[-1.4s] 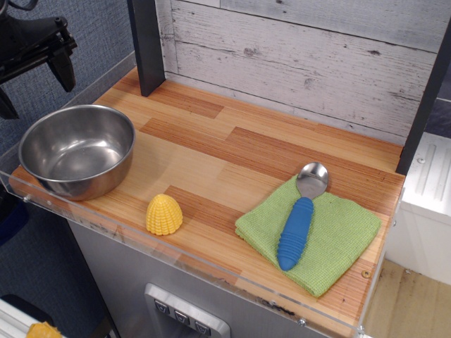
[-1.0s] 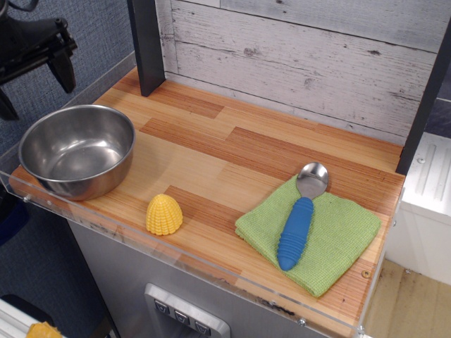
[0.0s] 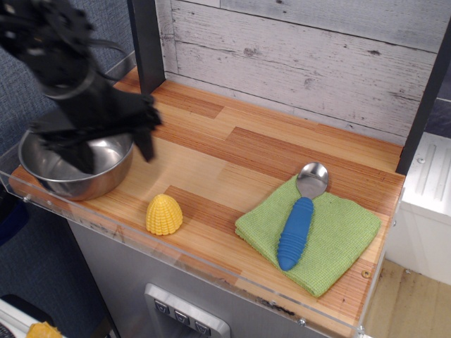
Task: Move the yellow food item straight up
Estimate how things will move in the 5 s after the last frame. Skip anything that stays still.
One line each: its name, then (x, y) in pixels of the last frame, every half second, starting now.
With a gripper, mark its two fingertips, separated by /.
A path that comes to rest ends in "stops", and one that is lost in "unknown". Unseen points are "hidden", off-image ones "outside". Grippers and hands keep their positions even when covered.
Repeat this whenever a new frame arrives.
yellow toy corn: (164, 215) (163, 215) (155, 215) (147, 208) (138, 174) (165, 117) (195, 112) (212, 124) stops
black robot gripper: (89, 173)/(149, 161) (126, 203)/(184, 197) (128, 216)/(176, 212) (128, 220)/(168, 216) (117, 185)/(160, 178) (145, 132)/(186, 123) (177, 125)/(214, 117) (196, 135)/(231, 129) (194, 140)/(234, 132) (190, 134)/(236, 125) (186, 97)/(235, 82)

